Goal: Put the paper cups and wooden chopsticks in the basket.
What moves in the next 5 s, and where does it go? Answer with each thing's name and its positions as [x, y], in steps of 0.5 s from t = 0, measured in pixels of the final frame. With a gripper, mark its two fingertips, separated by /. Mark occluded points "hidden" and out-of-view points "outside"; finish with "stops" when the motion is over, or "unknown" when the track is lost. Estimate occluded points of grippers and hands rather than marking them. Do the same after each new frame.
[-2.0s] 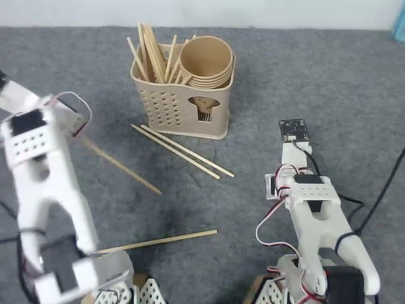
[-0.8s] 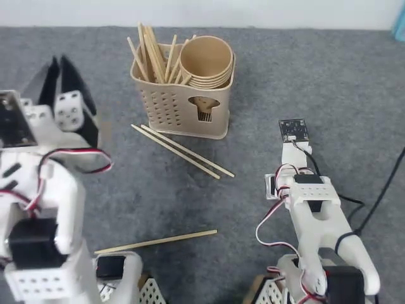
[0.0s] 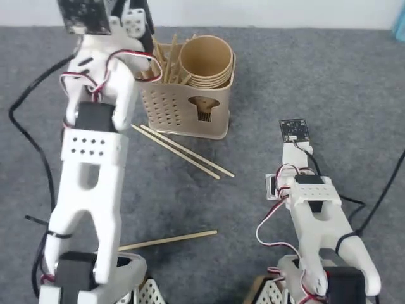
wooden chopstick: [146, 42] [155, 76] stops
wooden chopstick: [156, 242] [156, 242] [156, 242] [156, 242] [156, 242] [156, 242] [161, 235] [195, 193] [277, 183] [292, 184] [308, 185]
left gripper: [127, 0]/[137, 0] [130, 32]/[163, 27] [50, 93]/[85, 79] [6, 200]/[17, 174] outside outside outside outside [56, 161]/[90, 144] [76, 166]/[109, 152] [95, 171]/[129, 160]
right gripper: [283, 182]/[292, 181] [283, 182]/[292, 181] [272, 188]/[282, 184] [228, 209]/[236, 196] [190, 230]/[194, 214] [168, 247]/[167, 232] [173, 238]/[173, 233] [213, 205]/[216, 200] [279, 197]/[285, 194] [293, 192]/[299, 191] [307, 187]/[313, 187]

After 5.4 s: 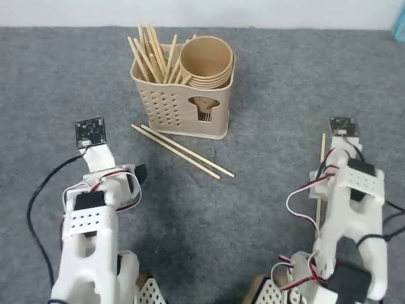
wooden chopstick: [320, 186] [320, 186] [319, 184] [318, 181] [316, 181] [306, 182] [279, 152] [247, 113] [201, 66] [164, 39] [171, 67]
right gripper: [318, 184]/[324, 184] [319, 170]/[334, 172] [318, 150]/[333, 152] [313, 137]/[326, 139] [310, 135]/[318, 135] [311, 136]/[318, 137] [283, 107]/[291, 107] [247, 70]/[256, 70] [202, 29]/[211, 28] [165, 7]/[174, 7] [160, 24]/[175, 22]

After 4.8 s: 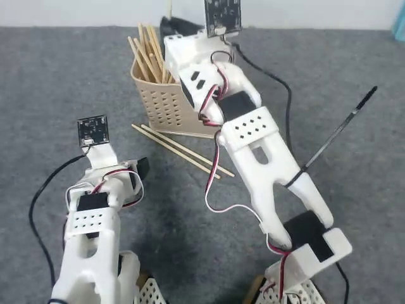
wooden chopstick: [169, 52] [173, 89] stops
wooden chopstick: [187, 151] [187, 151] [187, 151] [187, 151] [187, 151] [190, 154] [221, 183] [253, 212] stops
wooden chopstick: [175, 151] [175, 151] [175, 151] [175, 151] [170, 147] [168, 154] [169, 160] stops
left gripper: [114, 172]/[147, 160] [114, 172]/[147, 160] [101, 171]/[132, 155] [82, 171]/[108, 149] stops
right gripper: [165, 18]/[173, 18] [154, 32]/[178, 27] [193, 99]/[216, 94] [208, 184]/[225, 170] [215, 181]/[230, 168] [221, 181]/[230, 173] [256, 207]/[260, 202] [291, 236]/[298, 228] [265, 226]/[280, 212] [220, 204]/[234, 189] [212, 196]/[223, 187]

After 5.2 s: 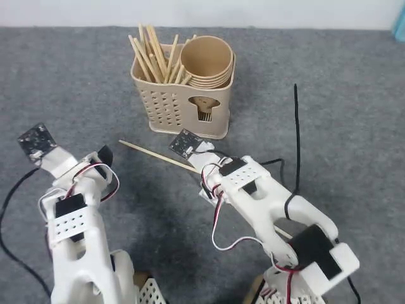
wooden chopstick: [251, 213] [245, 203] [228, 182] [191, 90] [160, 41] [156, 54] [161, 67] [166, 73] [170, 78] stops
wooden chopstick: [169, 160] [169, 157] [170, 149] stops
right gripper: [209, 193]/[219, 186] [213, 176]/[218, 172] [215, 144]/[223, 141] [191, 51]/[203, 49] [150, 1]/[160, 0] [139, 16]/[149, 14] [151, 60]/[162, 54] [165, 115]/[178, 104] [183, 159]/[196, 144] [195, 161]/[208, 147] [198, 163]/[209, 151]

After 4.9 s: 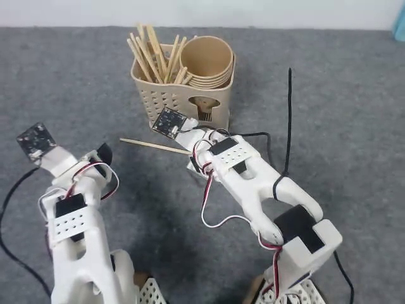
wooden chopstick: [170, 149] [171, 145] [195, 173] [213, 176] [232, 180] [251, 183] [249, 183] [248, 184] [248, 184] [247, 184] [220, 144]
left gripper: [81, 170]/[106, 144] [81, 170]/[105, 144] [78, 171]/[101, 144] [78, 171]/[101, 144] [78, 171]/[101, 144] [78, 171]/[101, 144] [78, 171]/[101, 144] [78, 171]/[101, 144] [78, 171]/[101, 144] [92, 168]/[118, 150] [116, 172]/[136, 167]
right gripper: [197, 163]/[209, 150] [202, 159]/[206, 153] [219, 187]/[223, 181] [225, 184]/[231, 177] [230, 181]/[239, 174] [236, 179]/[247, 170] [221, 170]/[233, 160] [216, 166]/[225, 157] [216, 164]/[222, 158] [218, 154]/[223, 150] [205, 110]/[213, 107]

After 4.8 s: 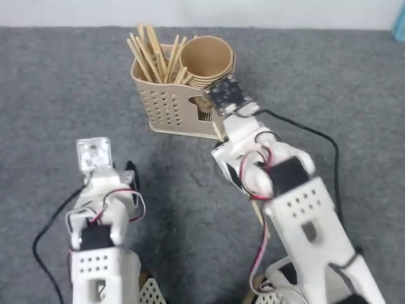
wooden chopstick: [241, 180] [189, 91] [163, 52] [162, 70] stops
left gripper: [103, 168]/[130, 161] [135, 177]/[144, 176] [135, 177]/[144, 176] [135, 177]/[144, 176] [135, 177]/[144, 176] [134, 177]/[143, 176] [134, 177]/[142, 175] [132, 182]/[141, 181] [130, 187]/[139, 187] [128, 191]/[137, 191] [128, 191]/[137, 191]
right gripper: [218, 143]/[225, 139] [186, 61]/[196, 60] [146, 18]/[156, 17] [135, 0]/[156, 0] [142, 0]/[170, 0] [230, 54]/[248, 52] [318, 108]/[327, 104] [306, 143]/[315, 140] [295, 177]/[303, 176] [285, 206]/[294, 206] [283, 211]/[291, 210]

